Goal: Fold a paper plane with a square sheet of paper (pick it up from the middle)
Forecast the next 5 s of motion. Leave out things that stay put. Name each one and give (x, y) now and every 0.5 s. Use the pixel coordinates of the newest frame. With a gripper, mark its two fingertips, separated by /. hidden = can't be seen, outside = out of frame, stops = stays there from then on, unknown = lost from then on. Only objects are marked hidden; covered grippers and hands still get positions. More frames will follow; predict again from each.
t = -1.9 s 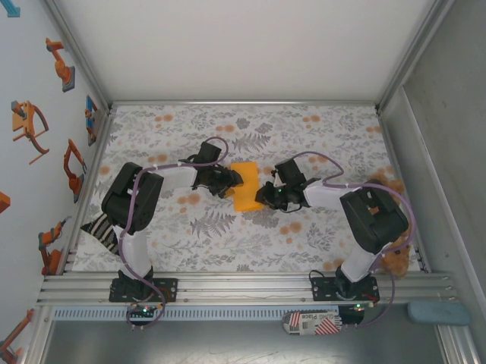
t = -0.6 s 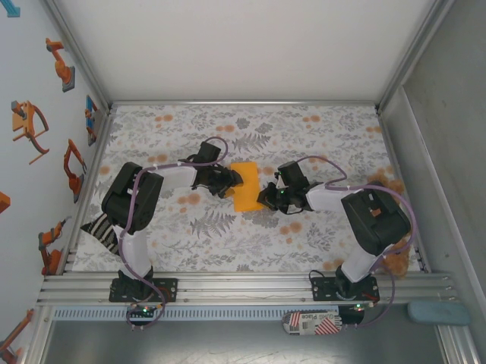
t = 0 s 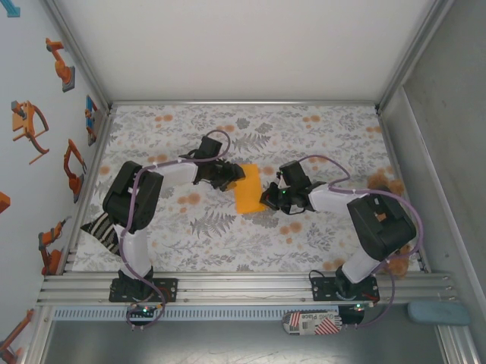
robot's right gripper: (260, 202)/(260, 202) (261, 202)/(261, 202) (248, 193)/(248, 193) (244, 194)/(244, 194) stops

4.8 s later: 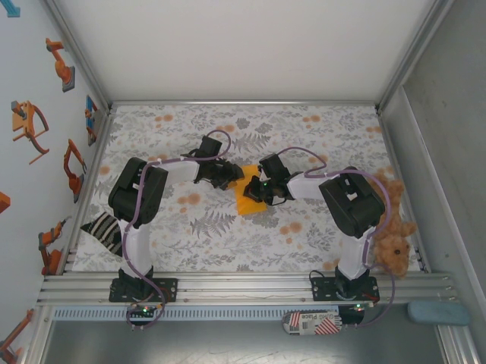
robot's left gripper: (237, 184)/(244, 179) (237, 184)/(244, 179) (231, 182)/(238, 177) (208, 179)/(216, 173) (222, 181)/(226, 178) (237, 188)/(238, 188) (239, 193)/(240, 192) stops
robot's right gripper: (244, 195)/(244, 195) (243, 195)/(244, 195) (243, 195)/(244, 195) (238, 190)/(245, 195) (240, 193)/(244, 195) (244, 195)/(244, 195) (244, 195)/(244, 195) (244, 194)/(244, 194) (246, 190)/(246, 190) (252, 193)/(252, 193) (267, 187)/(267, 187)

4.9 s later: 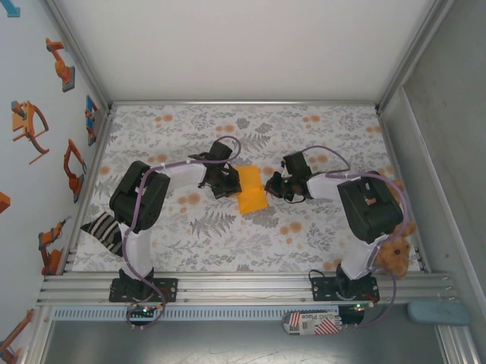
robot's left gripper: (239, 193)/(239, 193) (239, 193)/(239, 193) (239, 193)/(239, 193) (241, 191)/(241, 191) (241, 190)/(241, 190) (243, 187)/(243, 187) (249, 194)/(249, 194) (251, 201)/(251, 201) (249, 203)/(250, 203) (248, 205)/(248, 205) (245, 207)/(245, 207)
robot's right gripper: (266, 189)/(266, 189) (253, 187)/(253, 187) (263, 184)/(263, 184) (252, 187)/(253, 187) (252, 193)/(252, 193) stops

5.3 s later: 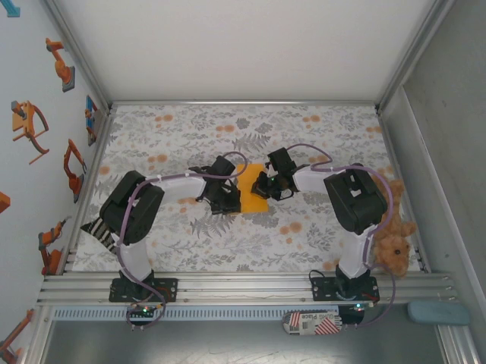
robot's left gripper: (239, 212)/(239, 212) (243, 204)/(243, 204) (248, 206)/(248, 206) (238, 216)/(238, 216) (246, 203)/(246, 203) (244, 206)/(244, 206) (245, 206)/(245, 206) (245, 206)/(245, 206) (245, 203)/(246, 203) (241, 188)/(245, 186) (241, 188)/(245, 186)
robot's right gripper: (252, 194)/(252, 194) (252, 194)/(252, 194) (252, 194)/(252, 194) (252, 194)/(252, 194) (252, 193)/(252, 193) (253, 192)/(253, 192) (247, 197)/(247, 197) (251, 197)/(251, 197) (272, 179)/(272, 180) (262, 184)/(271, 190) (257, 186)/(265, 192)

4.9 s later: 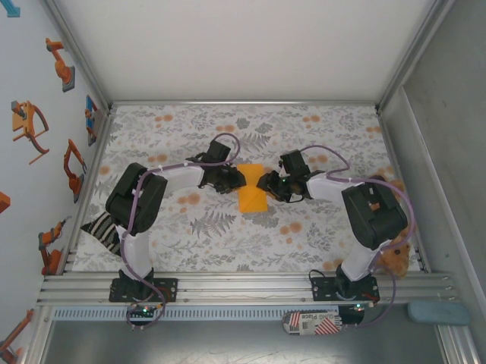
folded orange paper: (252, 188) (252, 188) (252, 188) (252, 188) (248, 178) (239, 151) (236, 143) (234, 141) (229, 141) (214, 151) (212, 159)
robot's left gripper: (241, 187)/(245, 185) (240, 190)/(244, 188) (240, 190)/(244, 188) (240, 189)/(244, 188) (220, 170)/(230, 163) (213, 166)/(226, 153) (226, 158)/(232, 147) (227, 153)/(230, 149) (220, 146)/(220, 145) (206, 156)/(208, 156) (210, 163)/(211, 164)
robot's right gripper: (258, 186)/(266, 192) (255, 187)/(261, 192) (254, 187)/(258, 191) (252, 188)/(254, 190) (250, 181)/(250, 181) (242, 149)/(242, 149) (239, 142)/(239, 142) (239, 141)/(239, 141) (251, 139)/(256, 145) (274, 147)/(285, 154) (288, 153)/(300, 160)

